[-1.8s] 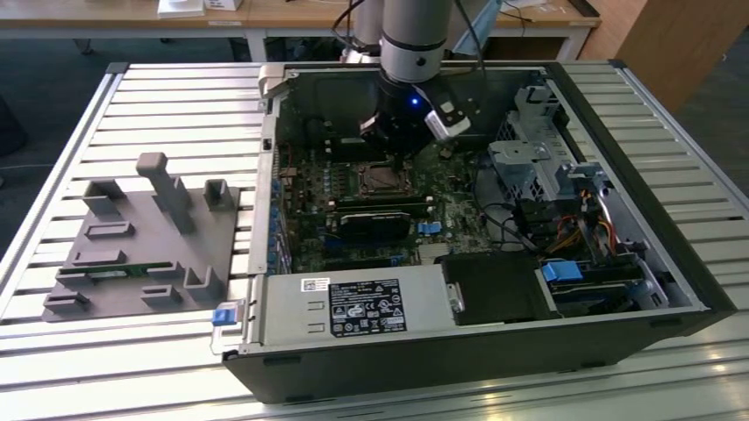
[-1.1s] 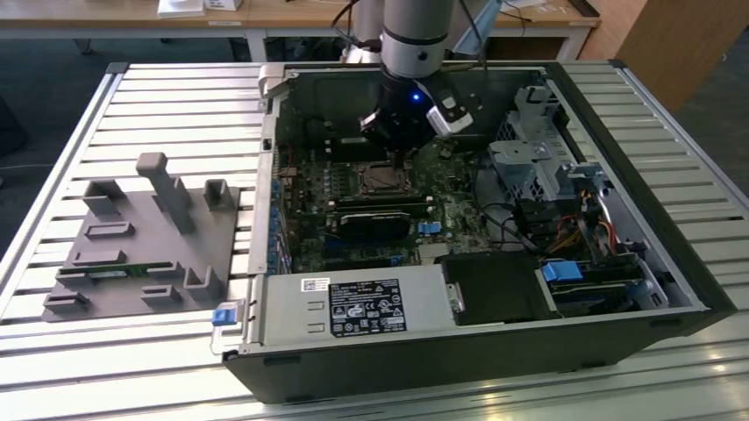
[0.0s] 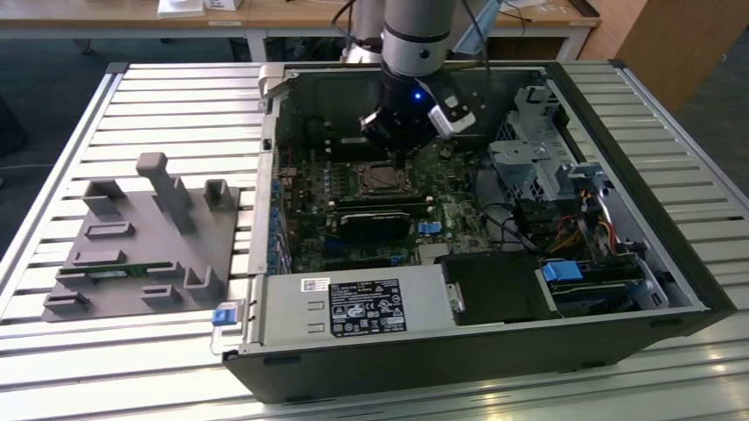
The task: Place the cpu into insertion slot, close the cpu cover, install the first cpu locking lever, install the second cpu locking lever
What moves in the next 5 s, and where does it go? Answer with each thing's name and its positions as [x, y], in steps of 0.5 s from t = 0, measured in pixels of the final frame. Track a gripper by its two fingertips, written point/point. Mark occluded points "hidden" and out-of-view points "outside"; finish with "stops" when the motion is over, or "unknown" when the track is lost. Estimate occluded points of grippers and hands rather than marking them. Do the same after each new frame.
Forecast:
gripper: [397, 171]/[397, 171] [398, 174]/[398, 174] [399, 177]/[398, 177] [399, 174]/[399, 174] [400, 176]/[400, 176] [401, 182]/[401, 182] [401, 184]/[401, 184] [400, 190]/[400, 190] [389, 191]/[388, 192] [381, 194]/[381, 194] [381, 195]/[380, 196]

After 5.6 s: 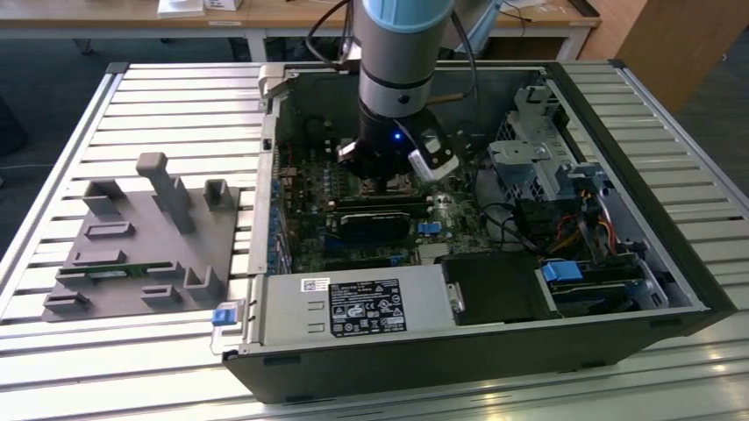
gripper: [380, 193]/[379, 194] [377, 197]/[376, 197] [373, 199]/[373, 199] [373, 198]/[372, 198] [372, 197]/[372, 197] [371, 200]/[370, 200] [366, 202]/[366, 202] [364, 201]/[364, 201] stops

